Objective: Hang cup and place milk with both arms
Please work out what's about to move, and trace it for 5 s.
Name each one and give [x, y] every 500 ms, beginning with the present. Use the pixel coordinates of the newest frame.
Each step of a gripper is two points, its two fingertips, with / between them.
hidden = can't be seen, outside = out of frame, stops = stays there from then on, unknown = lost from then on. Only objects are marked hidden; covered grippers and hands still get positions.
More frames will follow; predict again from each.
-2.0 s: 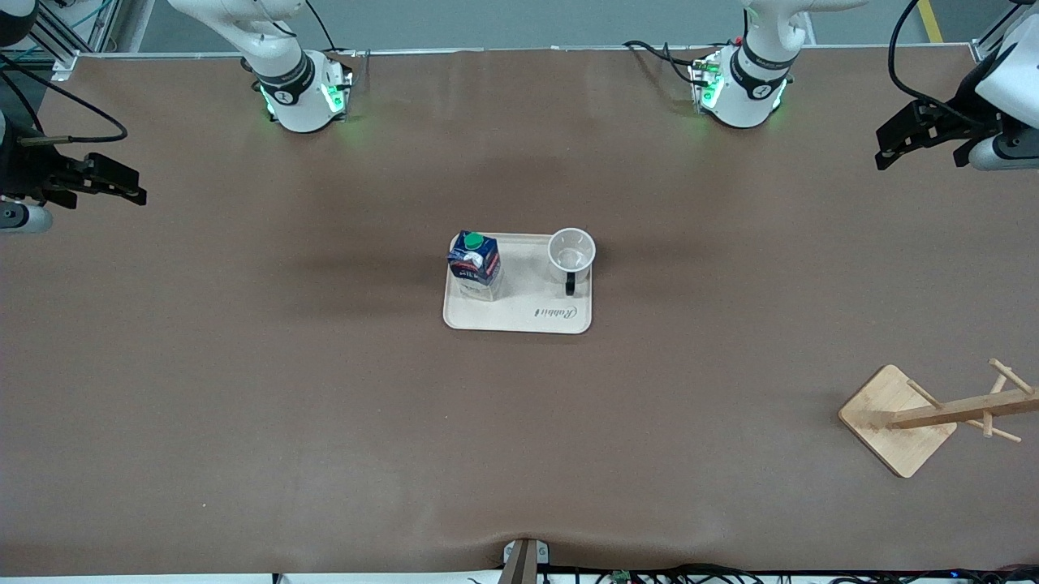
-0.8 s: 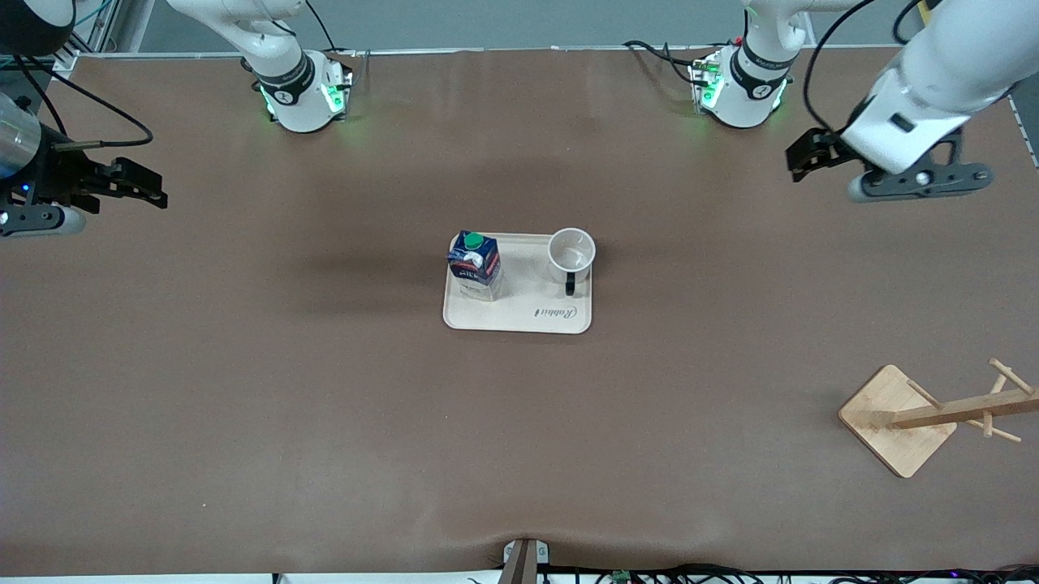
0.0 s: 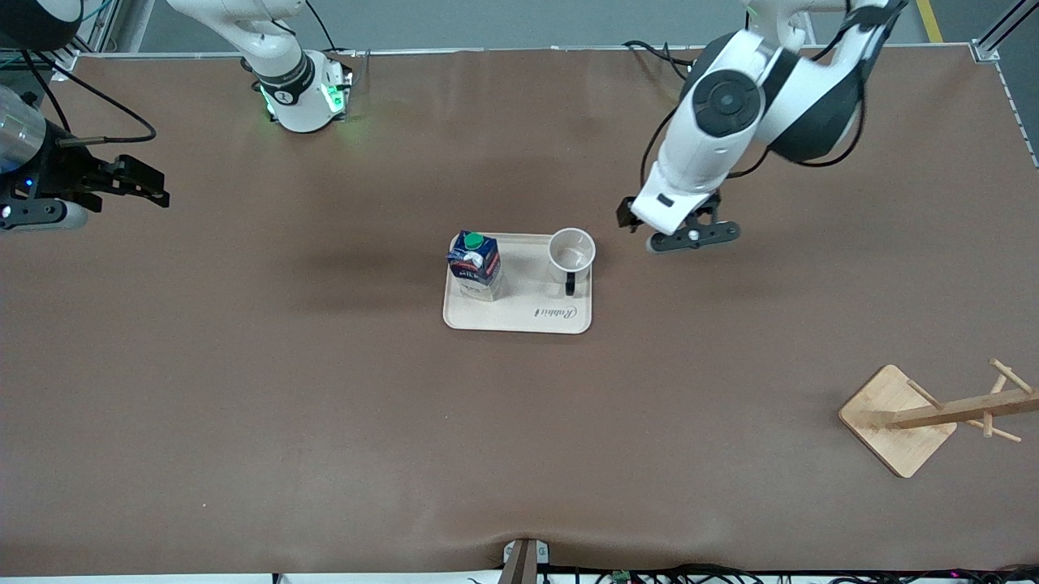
white smiley mug: [570, 260] [570, 260] [568, 263] [567, 266] [598, 279] [652, 297] [731, 305] [816, 314] [914, 318] [946, 331] [963, 336]
robot's left gripper: [633, 227]/[683, 219] [578, 243]/[622, 236] [574, 249]/[604, 245] [584, 253]/[588, 253] [591, 263]/[594, 263] [656, 280]/[660, 279] [760, 293]/[764, 293] [857, 308]/[862, 308] [952, 312]/[957, 313] [985, 329]/[990, 330] [1005, 332]/[1010, 334]
robot's right gripper: [110, 207]/[171, 202] [115, 209]/[175, 204] [119, 209]/[179, 204] [137, 212]/[194, 206] [175, 208]/[229, 199] [203, 220]/[253, 212] [230, 225]/[276, 232] [344, 221]/[384, 230] [440, 227]/[481, 235] [460, 241]/[500, 250] [463, 251]/[494, 258]

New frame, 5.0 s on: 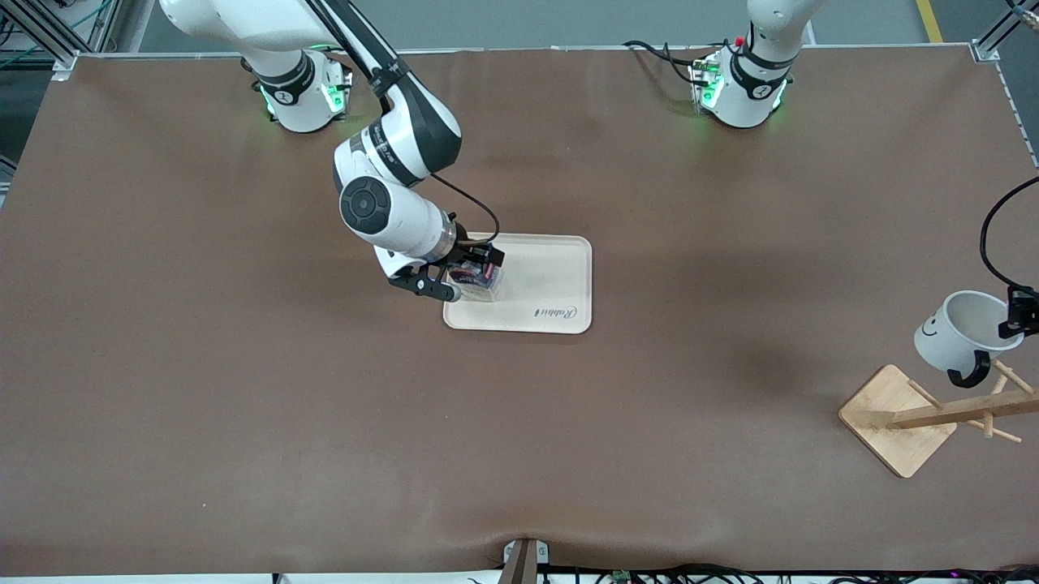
white smiley mug: [963, 336] [977, 331] [983, 331] [985, 341] [979, 358] [971, 377] [968, 388] [970, 385] [971, 382] [974, 375] [974, 374]
blue and white milk carton: [476, 269] [470, 263] [401, 257] [280, 273] [219, 287] [212, 295] stops
robot's left gripper: [1004, 333]/[1008, 334] [1020, 329]/[1025, 331] [1027, 331]/[1032, 332] [1030, 339]/[1034, 341] [1022, 346]/outside [982, 326]/outside [954, 292]/[1022, 294] [951, 274]/[1024, 275] [940, 263]/[1013, 264] [912, 234]/[988, 234] [918, 211]/[996, 208]
robot's right gripper: [463, 251]/[494, 259] [441, 233]/[468, 244] [368, 237]/[394, 246] [242, 257]/[270, 261] [189, 280]/[218, 282] [176, 281]/[204, 282] [170, 283]/[203, 284] [175, 262]/[222, 264] [104, 253]/[161, 248] [55, 218]/[122, 220] [85, 182]/[149, 185]

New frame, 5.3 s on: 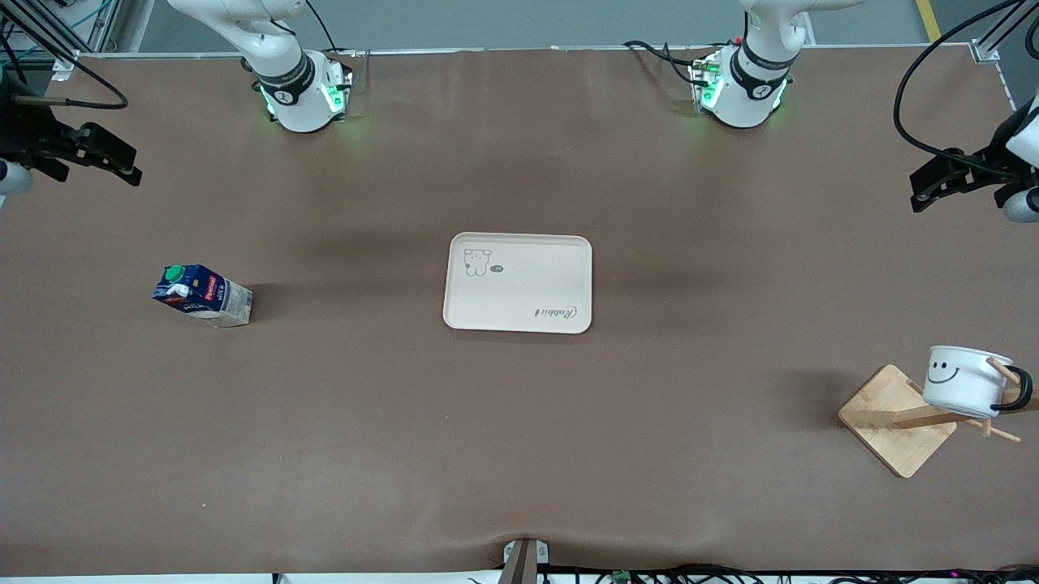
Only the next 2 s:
robot's left gripper: [917, 206]/[993, 202] [907, 204]/[981, 201] [890, 202]/[964, 202] stops

